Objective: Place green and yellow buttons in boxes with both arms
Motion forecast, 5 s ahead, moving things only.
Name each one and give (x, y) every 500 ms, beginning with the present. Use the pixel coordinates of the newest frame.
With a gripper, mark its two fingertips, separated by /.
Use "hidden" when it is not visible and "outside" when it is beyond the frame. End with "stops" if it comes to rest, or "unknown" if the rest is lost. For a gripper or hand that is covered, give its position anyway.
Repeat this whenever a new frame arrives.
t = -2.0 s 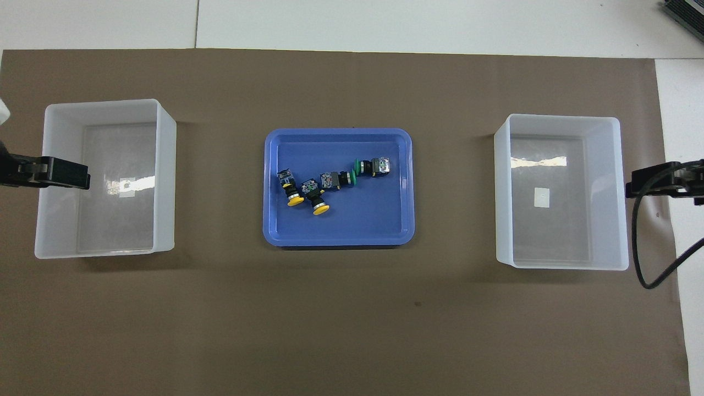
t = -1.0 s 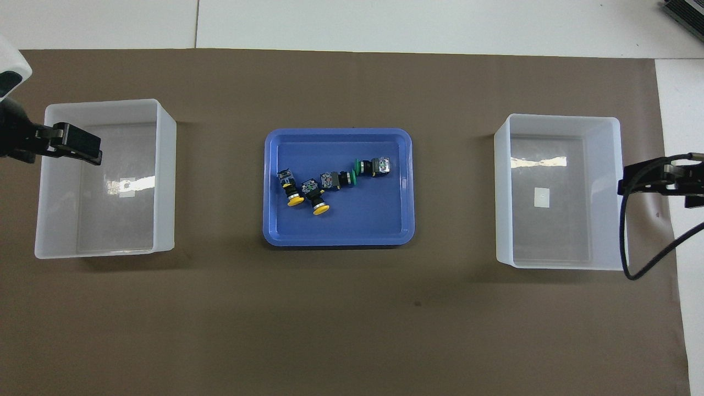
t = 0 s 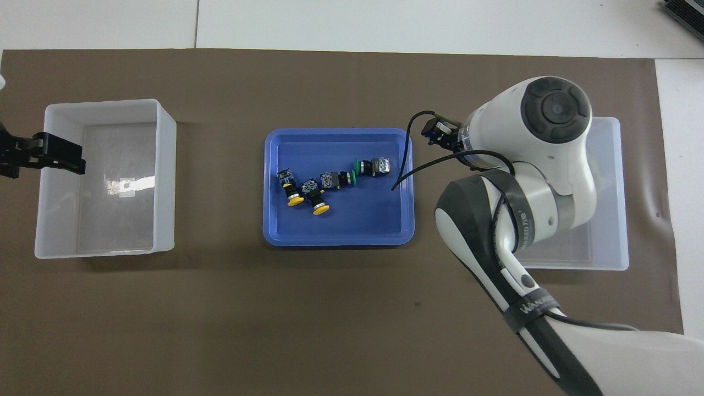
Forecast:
yellow button: (290, 188) (290, 188) (290, 188) (290, 188) (290, 188) (290, 188) (290, 188) (290, 188) (291, 186) (280, 167) (218, 143)
green button: (373, 167) (373, 167) (373, 167) (373, 167) (376, 164) (428, 145) (543, 148) (579, 167) (568, 193) (553, 200) (551, 201)
robot's left gripper: (78, 167)/(16, 171) (151, 168)/(95, 176) (222, 151)/(176, 165) (281, 139)/(247, 156) (297, 150)/(269, 166) (305, 167)/(278, 184) (301, 175)/(279, 191) (299, 178)/(281, 190) (295, 180)/(285, 187) (288, 162)/(277, 171) (225, 134)/(212, 143)
robot's right gripper: (471, 164)/(432, 141) (391, 176)/(363, 148) (384, 178)/(357, 152) (385, 183)/(362, 160) (380, 176)/(369, 165) (430, 154)/(415, 142) (557, 149)/(537, 140) (598, 169)/(578, 165) (574, 194)/(558, 194) (567, 199)/(544, 199) (586, 180)/(546, 173)

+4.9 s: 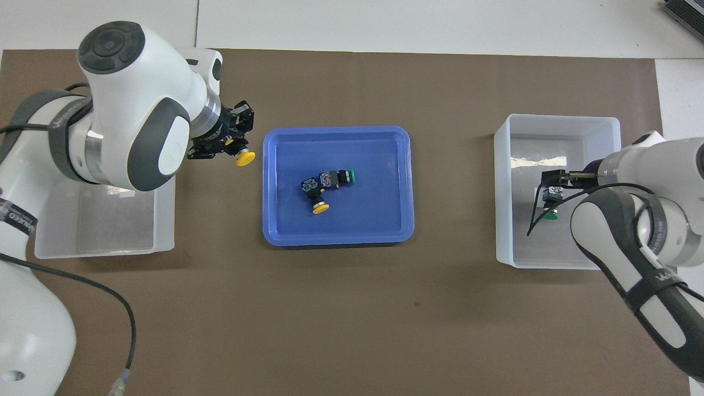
yellow button: (235, 146) (159, 133) (105, 139) (110, 156) (129, 165) (142, 169) (144, 169) (144, 169) (144, 169) (144, 169) hidden
green button: (338, 179) (338, 179) (338, 179) (338, 179) (338, 179) (338, 179) (338, 180) (354, 163) (446, 153) (539, 159) (534, 173)
robot's left gripper: (241, 139)/(228, 148) (164, 126)/(150, 133) (102, 136)/(87, 139) (122, 155)/(108, 157) (138, 162)/(125, 163) (151, 166)/(138, 167) (152, 167)/(139, 167) (151, 166)/(125, 166) (127, 139)/(92, 139) (174, 127)/(138, 129) (276, 138)/(243, 146)
robot's right gripper: (583, 185)/(544, 181) (578, 161)/(535, 148) (474, 160)/(437, 135) (385, 171)/(358, 141) (359, 179)/(333, 151) (358, 187)/(333, 160) (348, 186)/(335, 171) (358, 169)/(346, 155) (450, 146)/(437, 136) (569, 154)/(554, 150) (562, 173)/(549, 171)

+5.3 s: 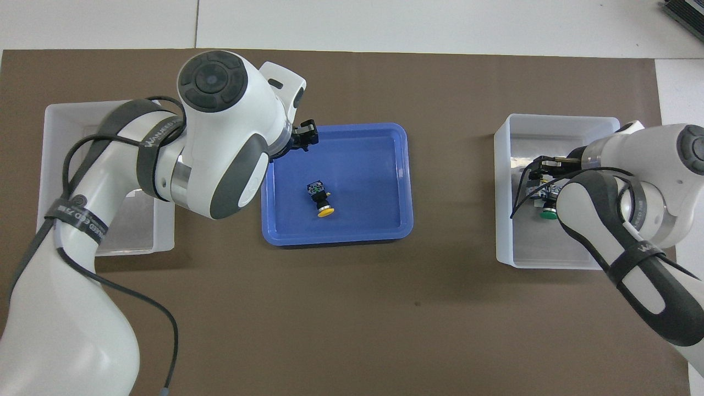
yellow button: (320, 199) (320, 199) (320, 199) hidden hidden hidden (260, 135) (129, 118) (74, 124) (85, 132) (98, 141)
robot's left gripper: (304, 146)/(272, 156) (330, 178)/(302, 190) (332, 191)/(306, 204) (339, 200)/(314, 213) (333, 204)/(319, 211) (326, 188)/(311, 196) (264, 138)/(247, 147) (142, 128)/(122, 132) (72, 132)/(52, 133) (95, 144)/(77, 145) (109, 152)/(91, 153)
robot's right gripper: (552, 173)/(534, 170) (572, 164)/(533, 157) (633, 162)/(583, 156) outside/(650, 180) outside/(649, 183) outside/(651, 188) stops

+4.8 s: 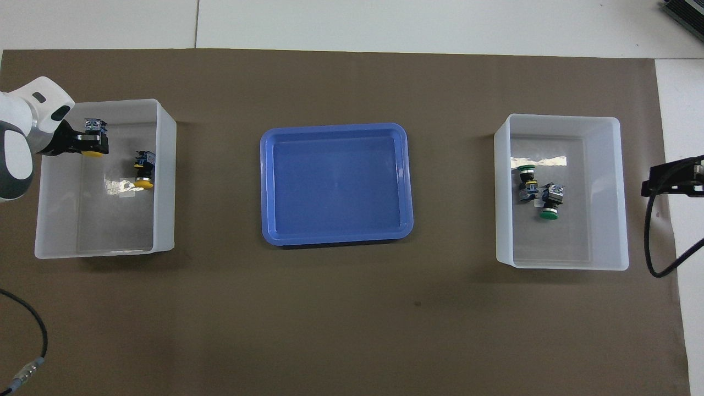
yellow button: (95, 137) (103, 148) (106, 152) stops
robot's left gripper: (104, 148)/(86, 149) (112, 156)/(94, 158) (114, 160)/(97, 161) (112, 154)/(85, 155) (85, 137)/(54, 138) (102, 142)/(67, 140) (96, 159)/(55, 157) (101, 195)/(55, 192) (92, 185)/(28, 180) (85, 183)/(19, 177) (80, 183)/(14, 178)

